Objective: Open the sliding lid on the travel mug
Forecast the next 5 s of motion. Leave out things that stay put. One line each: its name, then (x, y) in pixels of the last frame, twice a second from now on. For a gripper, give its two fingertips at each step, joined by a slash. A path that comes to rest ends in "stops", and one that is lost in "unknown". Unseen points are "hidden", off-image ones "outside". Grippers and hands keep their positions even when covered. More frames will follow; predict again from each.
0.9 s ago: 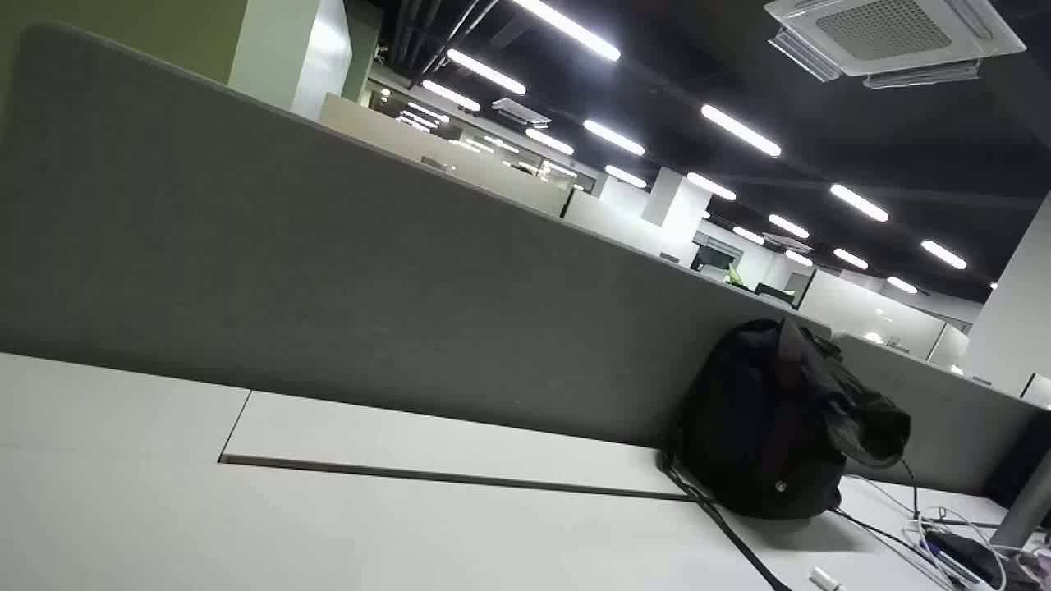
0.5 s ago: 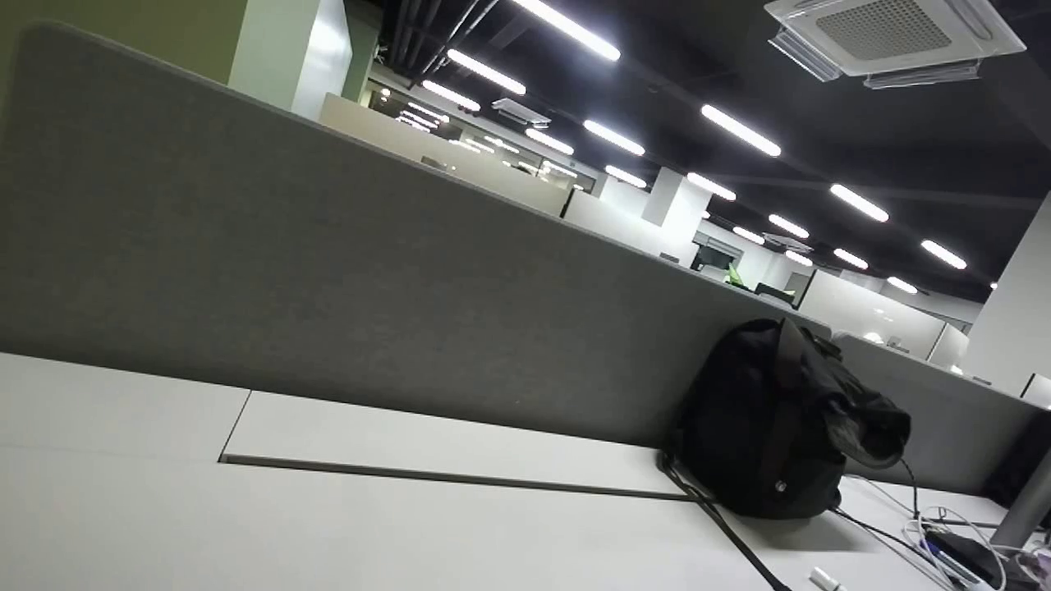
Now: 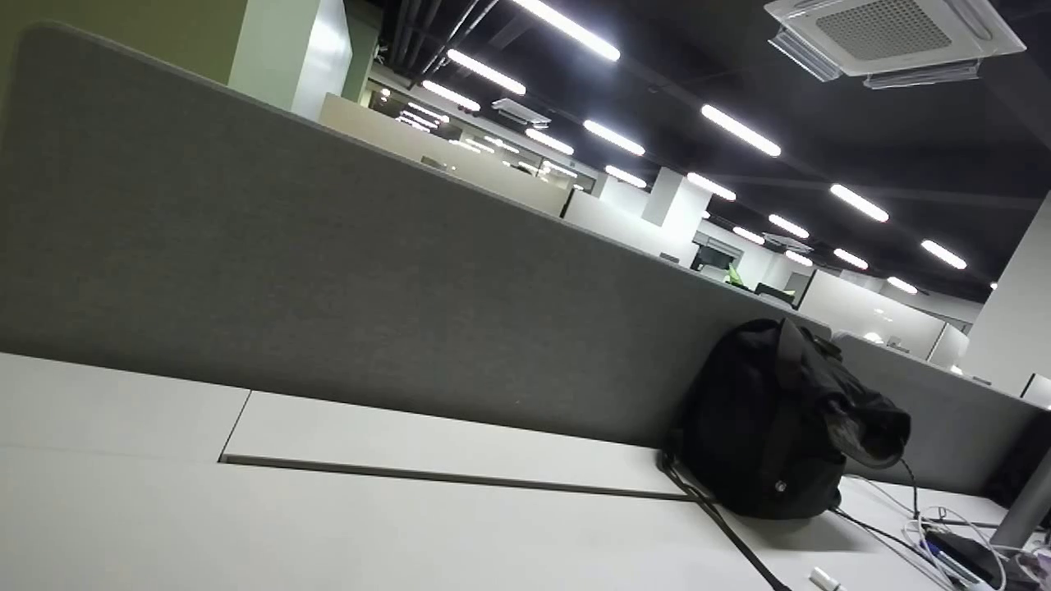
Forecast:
black robot gripper: outside outside outside (995, 557)/(1005, 560) (977, 563)/(987, 566) (955, 570)/(965, 574) outside outside outside outside outside

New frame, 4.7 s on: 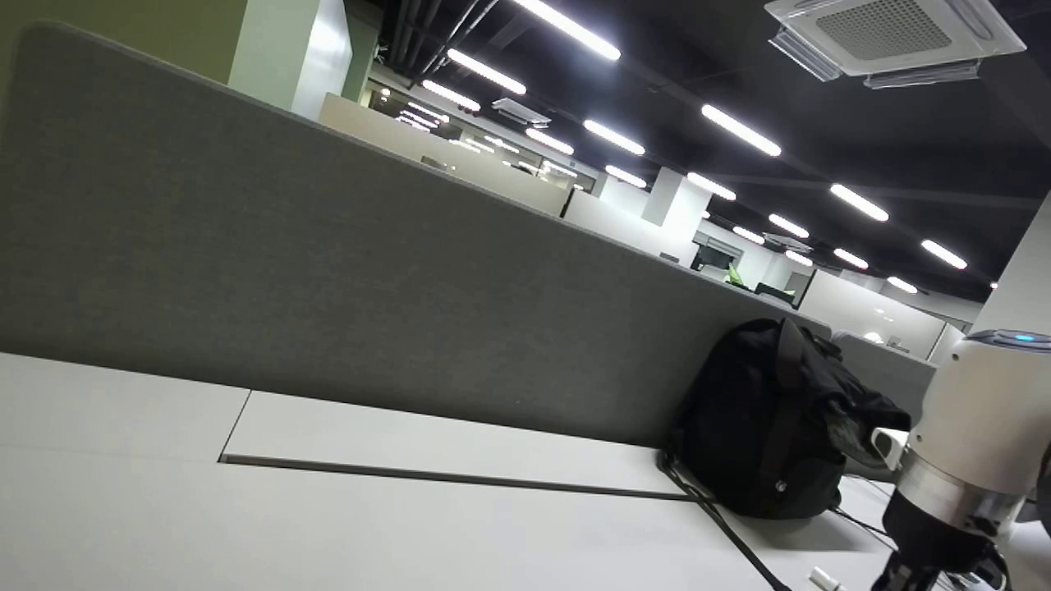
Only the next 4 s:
black robot gripper: outside outside outside outside outside outside (865, 575)/(872, 581) (892, 520)/(899, 525) (902, 519)/(908, 524)

